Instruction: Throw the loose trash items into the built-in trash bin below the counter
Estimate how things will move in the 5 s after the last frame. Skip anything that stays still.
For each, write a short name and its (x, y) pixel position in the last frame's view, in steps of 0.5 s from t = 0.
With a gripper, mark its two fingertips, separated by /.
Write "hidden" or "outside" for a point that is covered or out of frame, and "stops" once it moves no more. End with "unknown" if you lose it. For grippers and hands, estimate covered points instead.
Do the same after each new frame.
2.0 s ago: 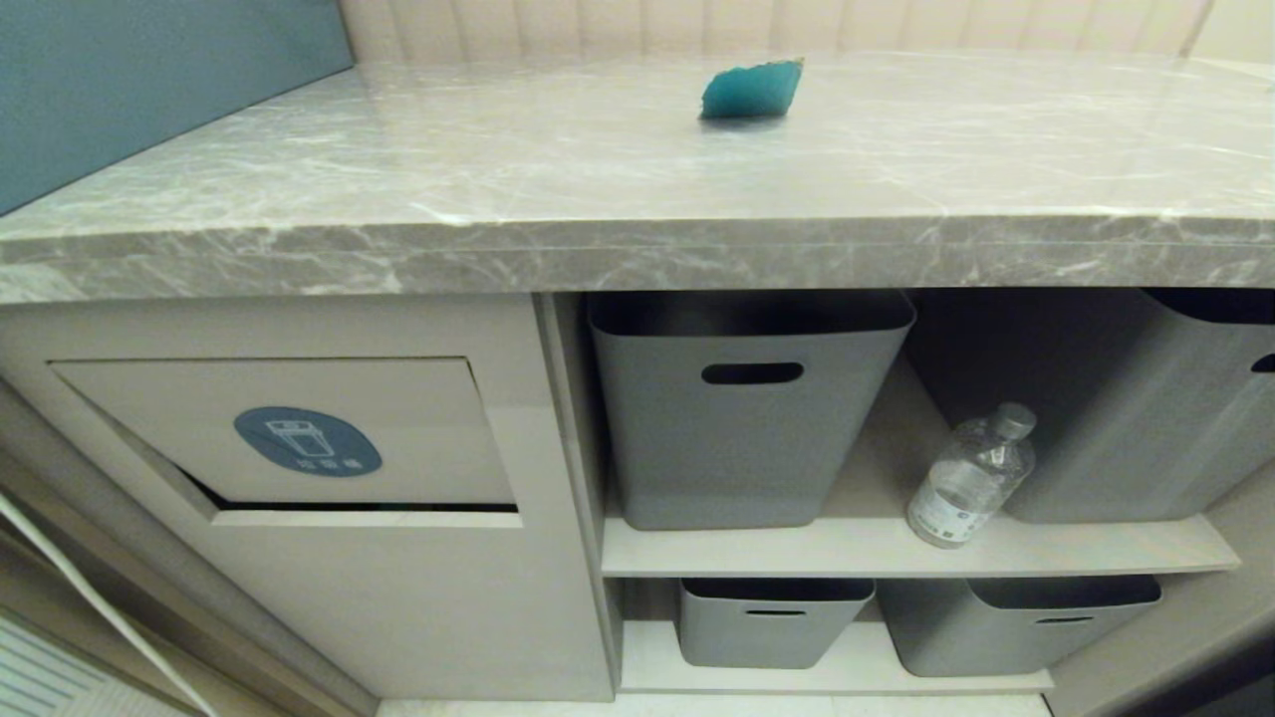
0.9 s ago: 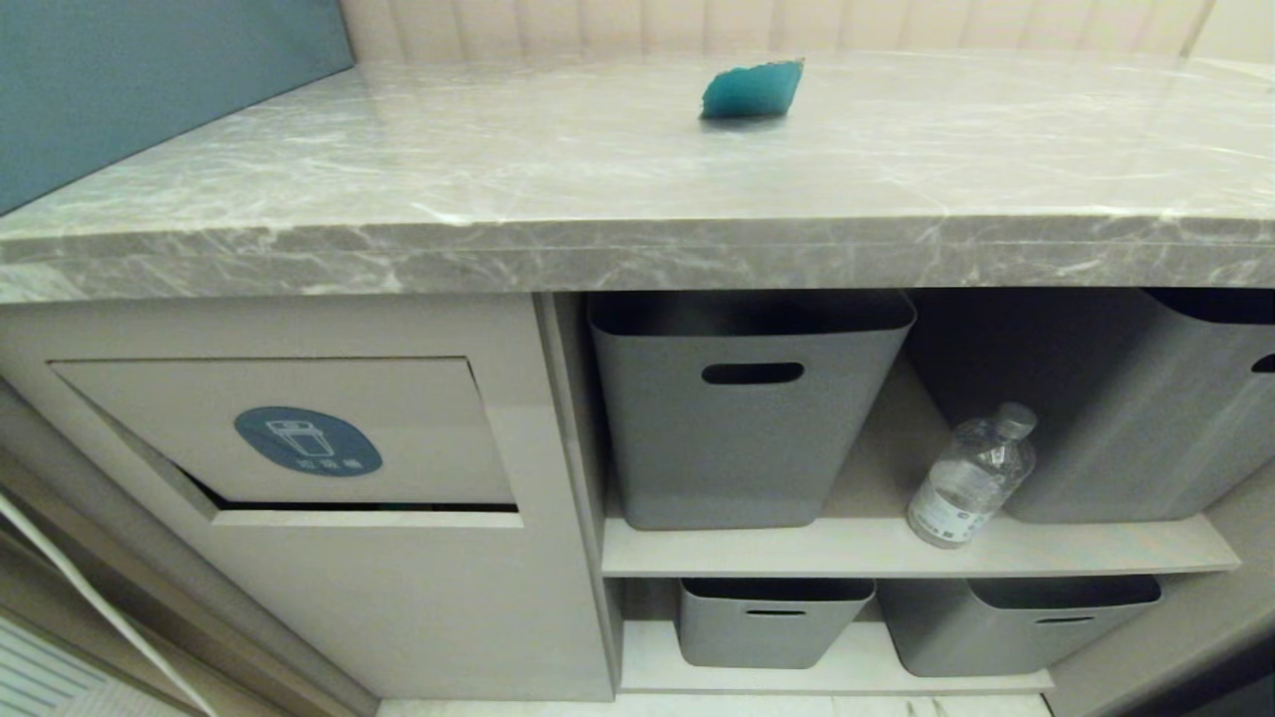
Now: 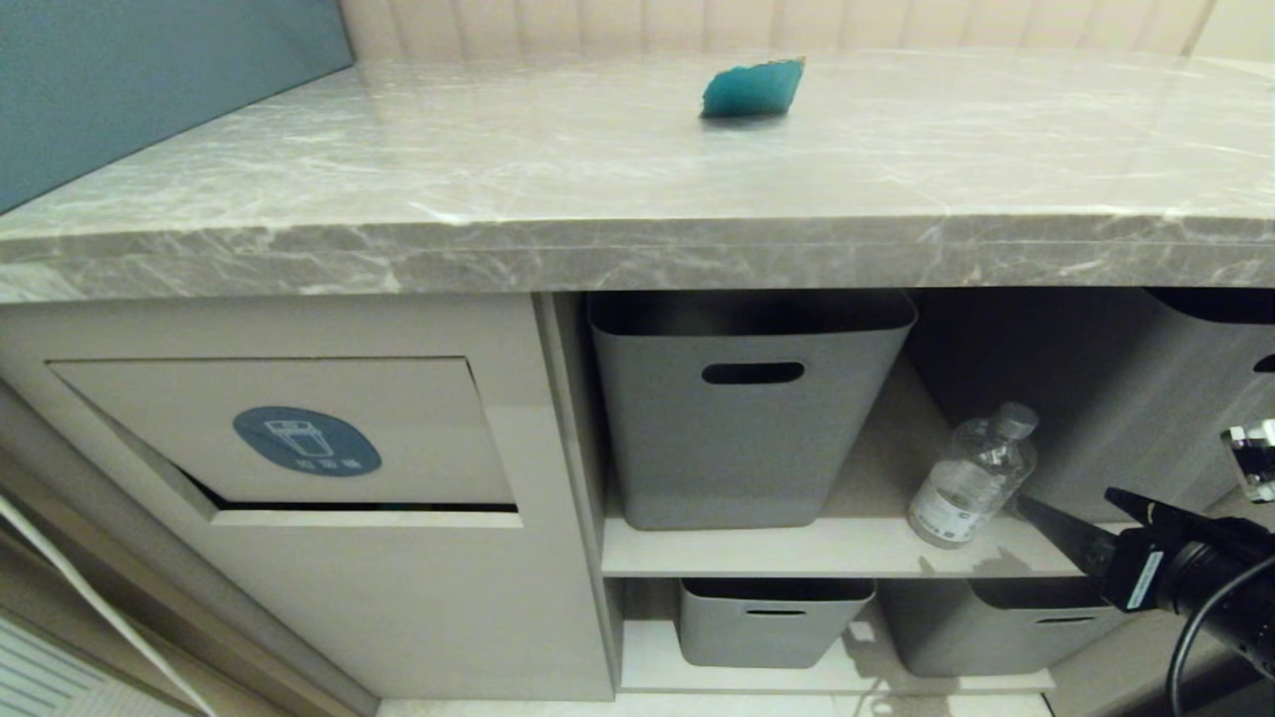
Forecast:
clear plastic bottle: (970, 480) (970, 480) (970, 480) (970, 480) (970, 480) (970, 480) (971, 479) (976, 484) (988, 512) (1001, 540) (1046, 578)
robot's right gripper: (1027, 497)/(1119, 493) (978, 479)/(1069, 478) (966, 462)/(1057, 467) (951, 466)/(1040, 470) (942, 462)/(1030, 467) (938, 459)/(1025, 467) (934, 455)/(1020, 464) (944, 454)/(1012, 463) (953, 457)/(997, 463) (970, 518)/(1016, 521) (1003, 550)/(1047, 542)

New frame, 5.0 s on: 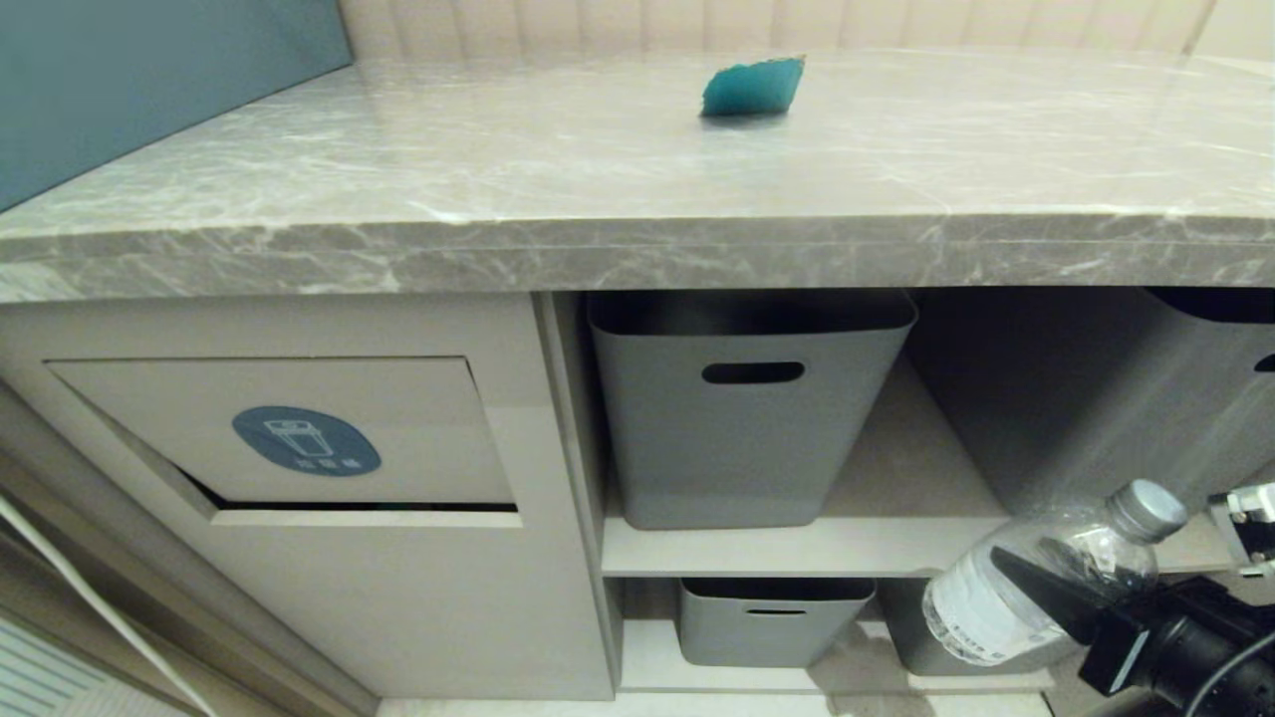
clear plastic bottle: (1046, 578) (1066, 569) (1070, 566) (1064, 561) (983, 453) (918, 440) (861, 446) (817, 459) (752, 480) (695, 505) (660, 534)
trash bin flap with blue sticker: (305, 432) (305, 431) (318, 411) (369, 344) stops
robot's left gripper: outside outside outside outside outside outside (180, 635)/(184, 704) (387, 540)/(405, 661) (505, 490)/(529, 615) (597, 488)/(623, 622) (628, 510)/(651, 648)
robot's right gripper: (1003, 550)/(1047, 542) (1024, 541)/(1068, 533) (1028, 539)/(1071, 532) (1026, 540)/(1070, 532) (949, 446)/(983, 430) (856, 419)/(888, 396) (830, 436)/(861, 410) (798, 455)/(828, 426) (719, 473)/(750, 439) (639, 530)/(672, 484) (603, 559)/(639, 507)

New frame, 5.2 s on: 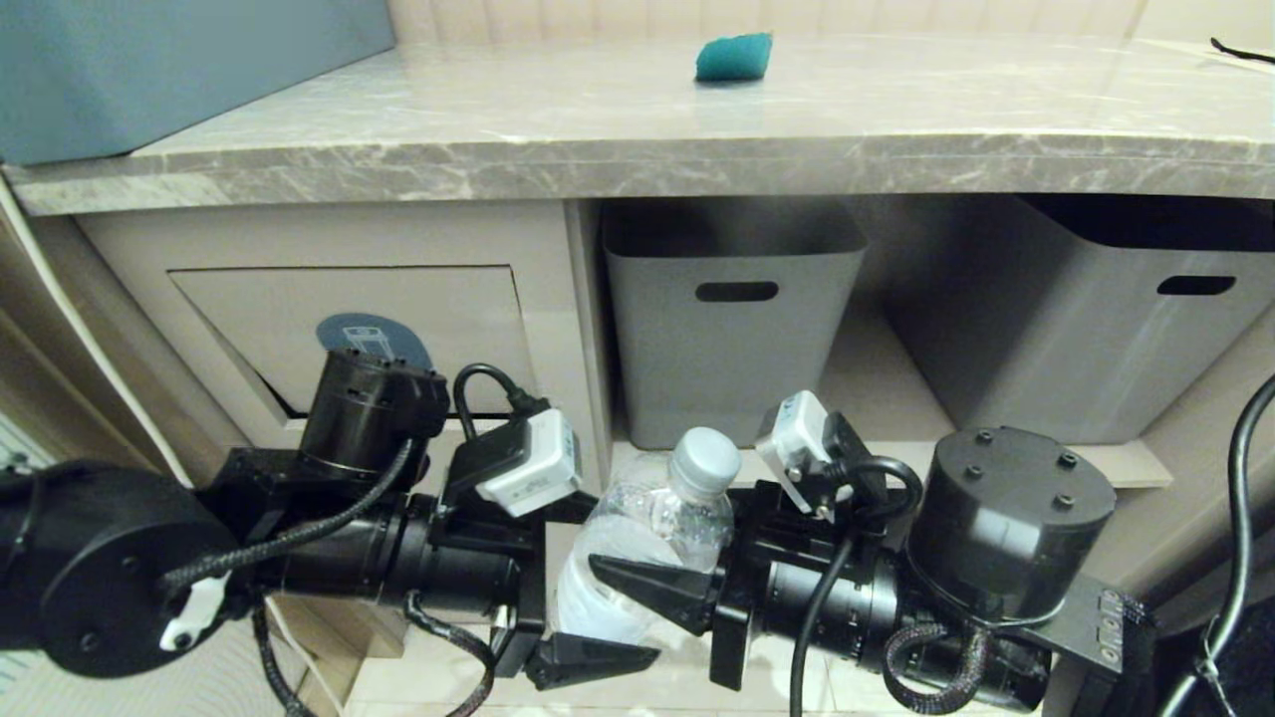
clear plastic bottle: (645, 546) (648, 544) (646, 552) (609, 554) (567, 555) (519, 557) (392, 572) (282, 581) (215, 575) (186, 539) (157, 502)
robot's left gripper: (650, 528)/(671, 677) (660, 544)/(680, 699) (668, 573)/(679, 663) (672, 584)/(682, 659) (641, 574)/(654, 644) (546, 583)/(561, 651) (431, 574)/(453, 635) (318, 563)/(354, 620) (265, 591)/(309, 630) (224, 579)/(276, 613) (218, 549)/(275, 577)
robot's right gripper: (602, 558)/(638, 506) (603, 556)/(640, 504) (600, 566)/(637, 512) (599, 589)/(645, 519) (636, 599)/(700, 510) (782, 481)/(816, 457) (1110, 407)/(1113, 407) outside outside outside outside

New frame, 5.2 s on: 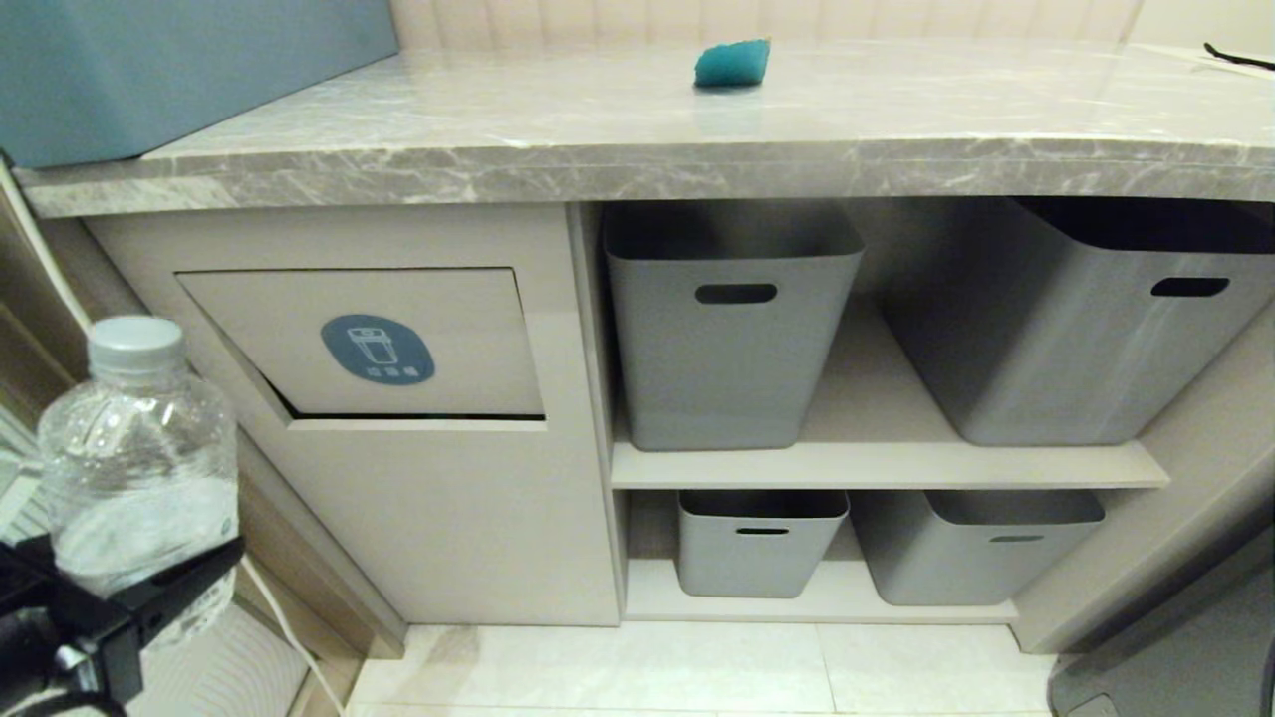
clear plastic bottle: (145, 488) (252, 479) (359, 470) (379, 427) (402, 384) (421, 371) (431, 357) (457, 359) (476, 373) hidden hidden
trash bin flap with blue sticker: (371, 343) (371, 343) (371, 343) (371, 343) (376, 331) (381, 321) (385, 310) (386, 301) (385, 309) (374, 336) (371, 341)
robot's left gripper: (197, 502)/(259, 535) (265, 507)/(312, 549) (344, 453)/(365, 506) (359, 389)/(366, 438) (383, 348)/(394, 393) (407, 339)/(418, 381) (406, 329)/(417, 370) (401, 309)/(419, 375) (391, 317)/(414, 393) (375, 353)/(395, 412) (360, 444)/(361, 447)

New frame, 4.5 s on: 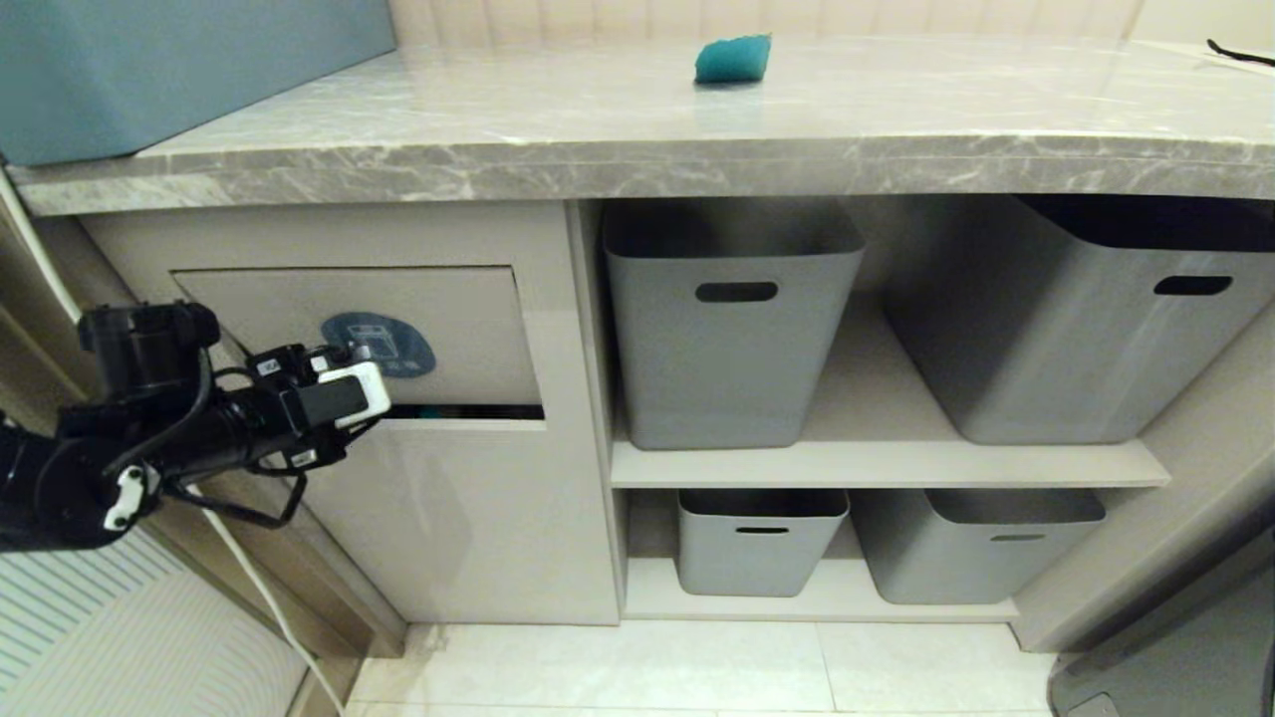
trash bin flap with blue sticker: (373, 339) (371, 341) (371, 342) (371, 343) (371, 343) (371, 343) (371, 343) (369, 345) (346, 378) (323, 412) (309, 432)
robot's left gripper: (376, 356)/(394, 412) (357, 454)/(358, 456) (259, 633)/(261, 635) (178, 688)/(182, 689) outside outside outside stops

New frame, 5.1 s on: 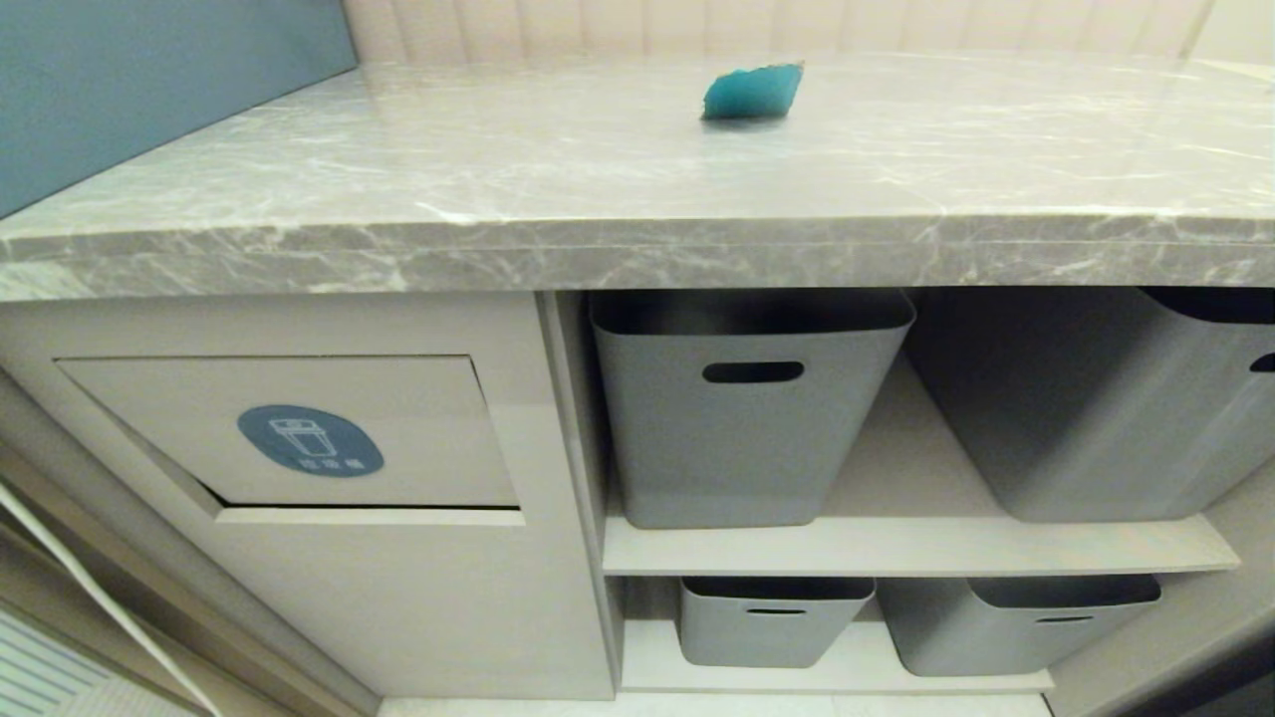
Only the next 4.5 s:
trash bin flap with blue sticker: (309, 432) (314, 441) (339, 484) (374, 532) (401, 568) (421, 595) (426, 600) stops
robot's left gripper: outside outside outside outside outside outside outside (294, 390)/(296, 393) (635, 302)/(656, 346) (721, 341)/(745, 426)

